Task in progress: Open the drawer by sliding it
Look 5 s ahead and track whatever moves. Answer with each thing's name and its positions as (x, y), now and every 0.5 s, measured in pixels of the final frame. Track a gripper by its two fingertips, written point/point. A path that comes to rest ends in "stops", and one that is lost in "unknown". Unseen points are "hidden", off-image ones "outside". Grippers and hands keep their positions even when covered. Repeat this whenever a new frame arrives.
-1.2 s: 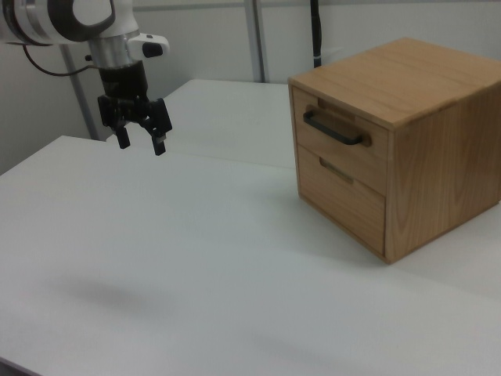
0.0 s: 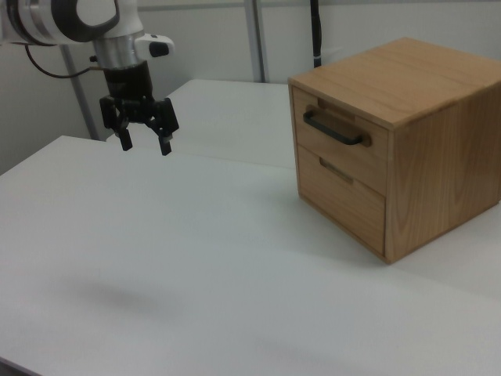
wooden drawer with black handle: (373, 128) (373, 128) (373, 128) (373, 128) (373, 128) (365, 131) (351, 137) (337, 144) (328, 148) (323, 150) (319, 152)
gripper: (167, 155)/(132, 151) (206, 140)/(165, 145) (275, 127)/(239, 152) (310, 127)/(287, 155) (331, 128)/(311, 156) (332, 121)/(315, 147) (328, 129)/(323, 135) (303, 139)/(299, 146) (240, 146)/(238, 147) (212, 162)/(208, 164) (181, 155)/(145, 163)

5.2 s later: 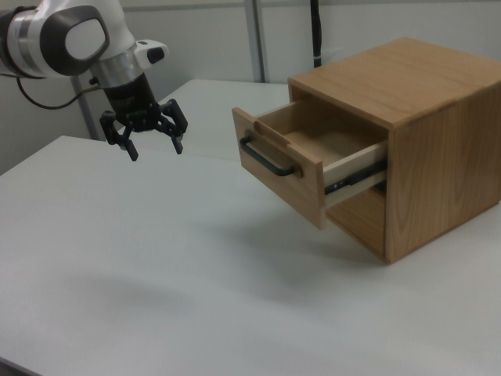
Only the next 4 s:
gripper: (183, 152)/(141, 162) (183, 152)/(141, 162) (183, 152)/(141, 162) (181, 155)/(140, 161) (181, 155)/(140, 161) (181, 155)/(140, 161) (178, 161)/(141, 161) (175, 157)/(137, 157) (178, 154)/(144, 150)

